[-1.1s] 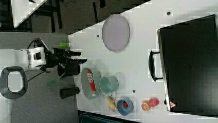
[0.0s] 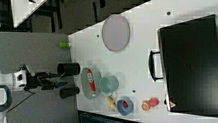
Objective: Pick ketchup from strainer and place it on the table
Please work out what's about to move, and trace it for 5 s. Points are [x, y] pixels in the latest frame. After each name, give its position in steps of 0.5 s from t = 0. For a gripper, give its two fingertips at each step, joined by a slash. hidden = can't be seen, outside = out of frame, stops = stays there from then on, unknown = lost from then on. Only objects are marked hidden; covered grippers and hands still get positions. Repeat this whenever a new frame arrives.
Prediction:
red ketchup bottle: [91, 83] [91, 83] [91, 83] [91, 83] [92, 83] [92, 83] [92, 83] [77, 81] [75, 74] [88, 60] [113, 53]
black robot gripper: [61, 75]/[67, 83] [69, 79]/[74, 84] [76, 83]/[81, 85] [84, 86]/[88, 86] [86, 85]/[90, 84] [89, 83]/[92, 83] [91, 82]/[94, 81] [77, 81]/[80, 80] [75, 74]/[78, 73] [88, 60]/[92, 59] [113, 53]/[118, 52]

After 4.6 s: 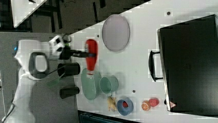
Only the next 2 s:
red ketchup bottle: [91, 56] [120, 52] [123, 58] [127, 63] [130, 68]
black robot gripper: [92, 56]/[96, 55] [121, 53]/[125, 52] [124, 57]/[128, 57] [127, 62]/[131, 62] [129, 67]/[133, 66]

